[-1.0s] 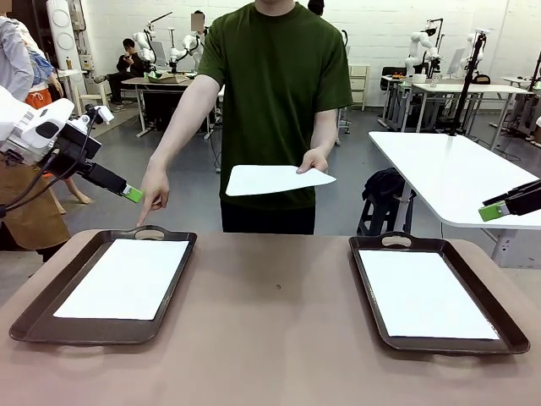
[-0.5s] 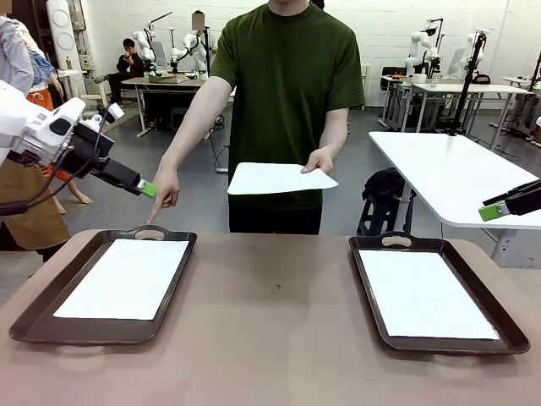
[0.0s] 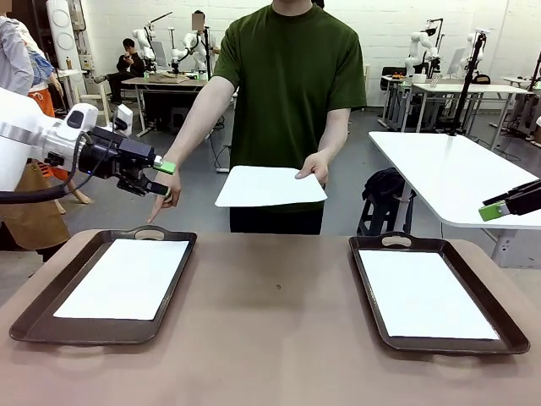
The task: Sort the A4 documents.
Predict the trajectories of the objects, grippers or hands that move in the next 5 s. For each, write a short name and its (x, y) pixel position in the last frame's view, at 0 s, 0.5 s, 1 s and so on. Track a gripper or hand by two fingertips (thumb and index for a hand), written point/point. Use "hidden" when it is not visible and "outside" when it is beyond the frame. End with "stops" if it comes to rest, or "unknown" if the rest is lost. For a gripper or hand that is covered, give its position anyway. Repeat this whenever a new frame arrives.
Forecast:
white A4 paper sheet: (270, 187) (267, 188) (269, 187) (268, 185) (267, 182) (264, 179) (262, 180) (261, 183) (256, 189) (251, 194) (236, 210)
hand on the right: (296, 178)/(309, 182) (293, 178)/(306, 183) (293, 178)/(306, 182) (292, 176)/(305, 180) (291, 174)/(304, 178) (289, 172)/(302, 176) (288, 172)/(301, 176) (290, 175)/(304, 180) (302, 194)/(312, 197) (314, 213)/(321, 214) (321, 225)/(326, 225)
robot's left gripper: (173, 171)/(167, 190) (196, 172)/(192, 202) (212, 166)/(210, 199) (230, 167)/(230, 202) (241, 164)/(241, 198) (242, 166)/(243, 187) (243, 176)/(243, 178) (243, 176)/(243, 177) (243, 177)/(243, 177) (243, 177)/(243, 177) (233, 187)/(233, 187)

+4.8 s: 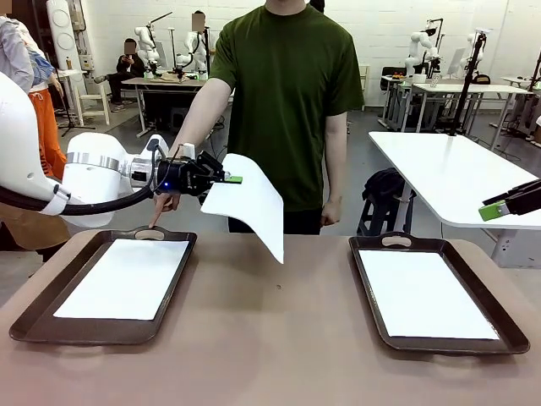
white A4 paper sheet: (249, 198) (217, 228) (186, 258) (145, 264) (134, 270) (130, 271) (127, 272) (125, 273) (124, 275) stops
hand on the left: (174, 209)/(150, 228) (174, 209)/(150, 227) (174, 208)/(151, 227) (175, 208)/(151, 227) (174, 208)/(152, 226) (173, 208)/(151, 225) (173, 207)/(150, 224) (185, 210)/(166, 224) (205, 214)/(192, 224) (226, 219)/(219, 223) (230, 221)/(224, 224)
robot's left gripper: (242, 181)/(242, 181) (210, 193)/(210, 193) (180, 236)/(180, 236) (141, 245)/(141, 245) (126, 254)/(126, 254) (118, 254)/(118, 254) (115, 253)/(113, 254) (118, 251)/(105, 257) (118, 250)/(94, 259) (118, 249)/(90, 259) (112, 251)/(83, 259)

